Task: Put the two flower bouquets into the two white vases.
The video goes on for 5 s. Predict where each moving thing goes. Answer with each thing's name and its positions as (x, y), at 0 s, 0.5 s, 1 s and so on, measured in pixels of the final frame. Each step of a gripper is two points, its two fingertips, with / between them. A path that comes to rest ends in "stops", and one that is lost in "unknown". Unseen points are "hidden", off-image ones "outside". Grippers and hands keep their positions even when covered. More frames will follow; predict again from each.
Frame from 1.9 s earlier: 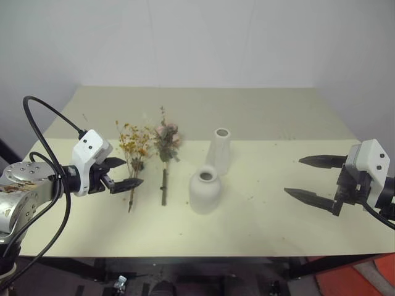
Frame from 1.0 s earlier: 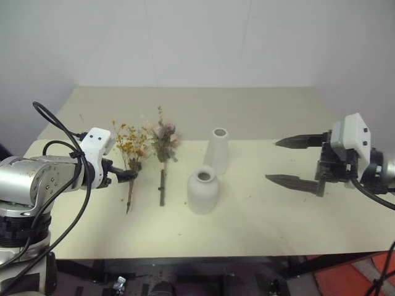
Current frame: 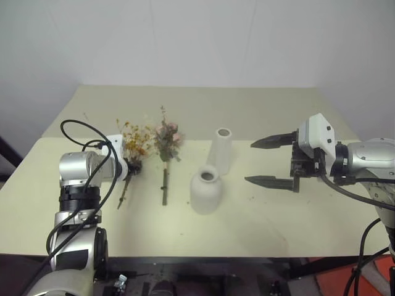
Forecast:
yellow flower bouquet: (133, 154) (131, 144) (109, 57) (157, 31) (189, 27) (205, 35) (216, 44) (225, 54) (232, 68) (229, 88) (225, 103)
pink rose bouquet: (166, 148) (167, 146) (159, 149) (153, 151) (150, 151) stops
left gripper: (141, 165)/(122, 161) (136, 154)/(130, 152) (128, 75)/(123, 75) (179, 49)/(175, 48) (211, 42)/(207, 42) (226, 59)/(222, 58) (233, 74)/(229, 73) (238, 86)/(235, 84) (240, 99)/(237, 97) (247, 109)/(235, 100) (230, 117)/(215, 103)
right gripper: (244, 178)/(250, 146) (245, 176)/(252, 144) (249, 163)/(261, 132) (258, 161)/(277, 137) (263, 162)/(287, 140) (266, 161)/(293, 140) (269, 162)/(297, 141) (271, 163)/(301, 144) (272, 169)/(302, 149) (274, 166)/(304, 147) (273, 162)/(303, 143)

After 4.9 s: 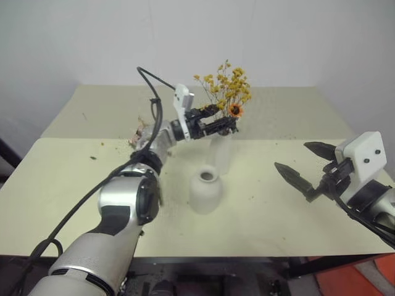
pink rose bouquet: (150, 151) (151, 152) (151, 152) (152, 152) (154, 152) (149, 128) (144, 104) (148, 53) (174, 39) (197, 45) (217, 64)
left gripper: (238, 120)/(220, 107) (199, 105)/(194, 91) (181, 128)/(168, 116) (164, 148)/(144, 140) (164, 160)/(144, 158) (160, 144)/(147, 142) (155, 128)/(149, 127) (168, 94)/(164, 93) (193, 91)/(190, 89) (211, 102)/(208, 99) (222, 124)/(219, 120)
right gripper: (274, 163)/(304, 144) (271, 157)/(299, 138) (266, 166)/(287, 144) (259, 172)/(275, 147) (257, 171)/(273, 147) (258, 174)/(274, 149) (260, 177)/(275, 150) (261, 182)/(277, 155) (261, 188)/(279, 162) (260, 190)/(279, 164) (258, 189)/(278, 164)

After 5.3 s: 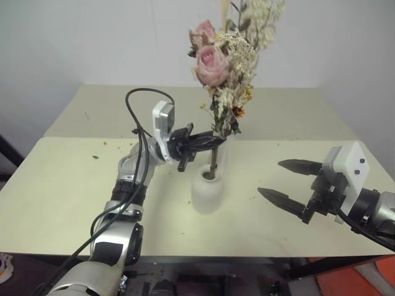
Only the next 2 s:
pink rose bouquet: (227, 77) (224, 95) (215, 106) (209, 115) (208, 117)
left gripper: (226, 139)/(222, 133) (220, 158)/(216, 145) (215, 171)/(211, 152) (207, 182)/(202, 156) (184, 182)/(183, 154)

